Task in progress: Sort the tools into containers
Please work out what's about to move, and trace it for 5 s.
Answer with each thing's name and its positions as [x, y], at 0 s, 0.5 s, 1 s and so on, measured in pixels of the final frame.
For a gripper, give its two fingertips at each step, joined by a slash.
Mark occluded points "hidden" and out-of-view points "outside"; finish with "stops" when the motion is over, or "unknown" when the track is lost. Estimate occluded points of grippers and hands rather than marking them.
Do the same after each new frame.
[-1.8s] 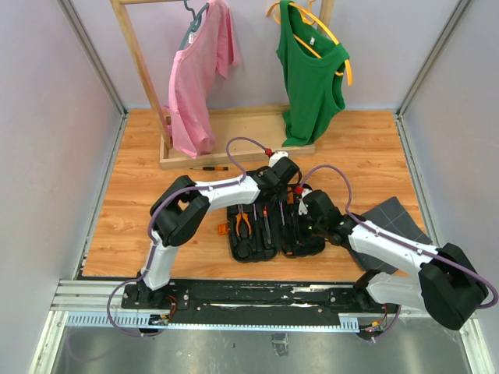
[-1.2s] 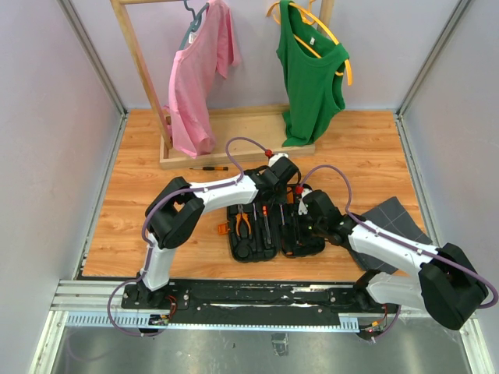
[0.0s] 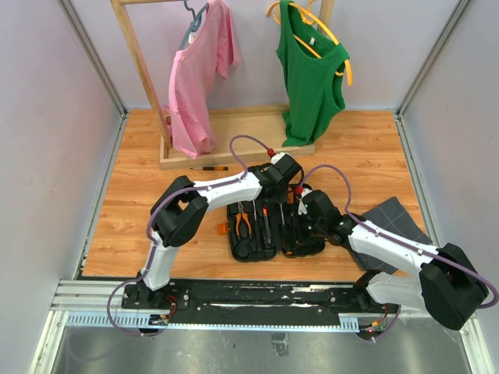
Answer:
robot's left gripper: [279, 200]/[281, 200] [279, 201]/[281, 201] [280, 201]/[282, 201] [280, 202]/[282, 202] [281, 202]/[283, 202] [281, 202]/[283, 202] [283, 199]/[285, 200] [280, 196]/[290, 199] [258, 179]/[271, 181] [211, 193]/[227, 193] [188, 202]/[205, 199]
robot's right gripper: [288, 239]/[291, 238] [289, 238]/[292, 238] [289, 238]/[292, 238] [290, 237]/[293, 236] [290, 237]/[293, 237] [290, 236]/[293, 236] [289, 234]/[292, 234] [288, 233]/[292, 233] [290, 225]/[302, 223] [297, 216]/[313, 213] [313, 216]/[332, 217]

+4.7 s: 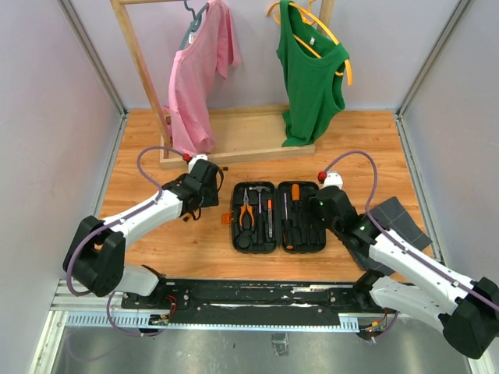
black tool case: [278, 217] [274, 216] [270, 214] stops
small precision screwdriver: [196, 210] [196, 210] [196, 210] [198, 209] [201, 209] [210, 203] [232, 184] [247, 180] [259, 182] [271, 183] [272, 185]
large orange-handled screwdriver: [296, 203] [292, 201] [287, 200] stops
robot's left gripper: [196, 200]/[212, 198] [187, 204]/[204, 202] [184, 207]/[201, 205] [192, 206]/[203, 204] [201, 203]/[203, 202] [202, 197]/[204, 197] [228, 182]/[231, 182] [263, 182]/[265, 183] [271, 181]/[273, 182] [272, 183]/[274, 183] [272, 185]/[276, 186]
robot's right gripper: [302, 214]/[319, 212] [312, 225]/[330, 227] [298, 227]/[314, 228] [300, 213]/[316, 213] [309, 212]/[326, 212] [315, 203]/[333, 204] [306, 195]/[321, 194] [272, 197]/[285, 194] [268, 195]/[275, 193] [267, 196]/[270, 195] [268, 197]/[269, 197]

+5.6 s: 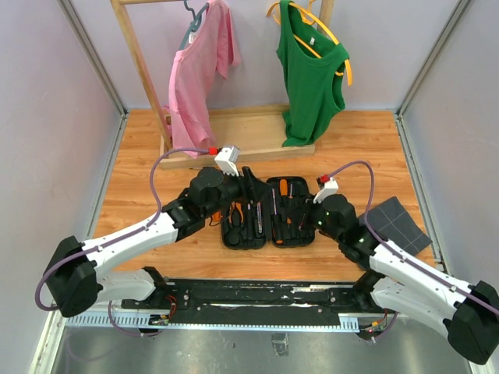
small precision screwdriver: [305, 212] [303, 214] [304, 216] [306, 217] [306, 218] stops
robot's left gripper: [259, 183]/[271, 185] [252, 189]/[263, 189] [247, 192]/[259, 192] [247, 192]/[259, 193] [247, 192]/[259, 193] [247, 193]/[259, 193] [248, 195]/[260, 195] stops
robot's right gripper: [287, 212]/[289, 212] [302, 223]/[305, 223] [306, 226]/[308, 226] [305, 226]/[308, 226] [305, 227]/[308, 227] [304, 229]/[313, 228] [309, 223]/[312, 222] [306, 218]/[309, 217] stops

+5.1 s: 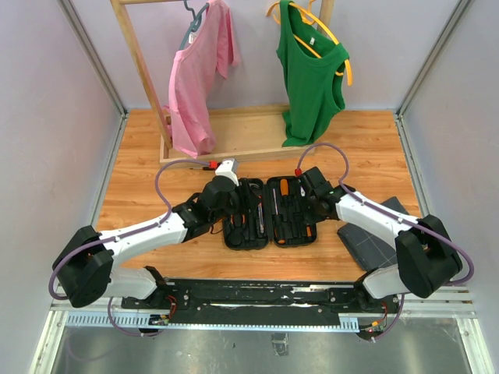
robot's left gripper: [249, 199]/[260, 199] [249, 200]/[260, 199] [250, 201]/[261, 201] [249, 200]/[260, 200] [231, 190]/[244, 189] [209, 180]/[225, 174] [202, 175]/[218, 168] [203, 172]/[218, 164] [204, 170]/[219, 162] [205, 172]/[219, 165] [202, 178]/[212, 173]
robot's right gripper: [306, 221]/[308, 220] [306, 221]/[308, 221] [306, 222]/[307, 222] [304, 221]/[309, 219] [300, 212]/[311, 209] [304, 219]/[315, 216] [304, 221]/[315, 218] [304, 223]/[315, 220] stops

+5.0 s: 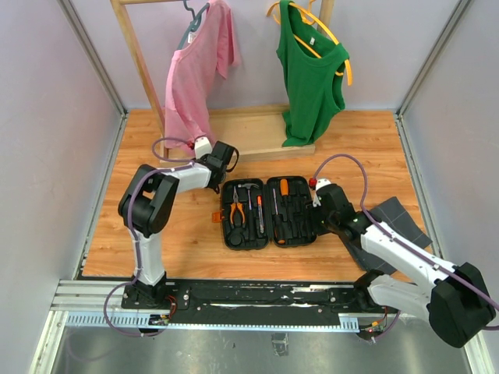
small precision screwdriver: hidden hidden hidden [221, 175] [249, 186] [278, 198] [288, 203] [293, 207] [295, 208] [297, 207] [304, 207]
robot's left gripper: [202, 178]/[213, 173] [196, 191]/[202, 188] [196, 196]/[198, 195] [209, 184]/[212, 183] [248, 197]/[250, 197] [272, 209]/[274, 209] [281, 212]/[283, 213] [288, 218]/[290, 218] [289, 219]/[291, 219] [284, 214]/[293, 218] [261, 205]/[274, 207]
robot's right gripper: [304, 226]/[315, 223] [302, 227]/[314, 224] [301, 227]/[312, 224] [306, 214]/[319, 213] [303, 212]/[315, 214] [299, 207]/[307, 209] [290, 205]/[297, 207] [291, 205]/[295, 206] [291, 204]/[293, 205] [294, 206]/[295, 207] [301, 205]/[304, 205]

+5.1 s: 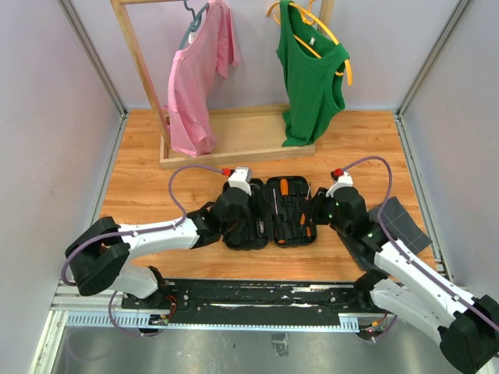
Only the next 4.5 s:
small precision screwdriver: [305, 207] [304, 212] [299, 218] [297, 220] stops
robot's left gripper: [256, 202]/[269, 203] [236, 194]/[251, 194] [230, 196]/[251, 194] [229, 200]/[250, 198] [230, 201]/[251, 199] [231, 202]/[252, 200] stops
robot's right gripper: [302, 206]/[305, 206] [301, 210]/[304, 209] [295, 217]/[298, 217] [294, 220]/[297, 220] [294, 221]/[298, 221] [295, 220]/[301, 219] [298, 219]/[301, 218] [298, 221]/[300, 220] [297, 223]/[299, 223] [298, 220]/[302, 219]

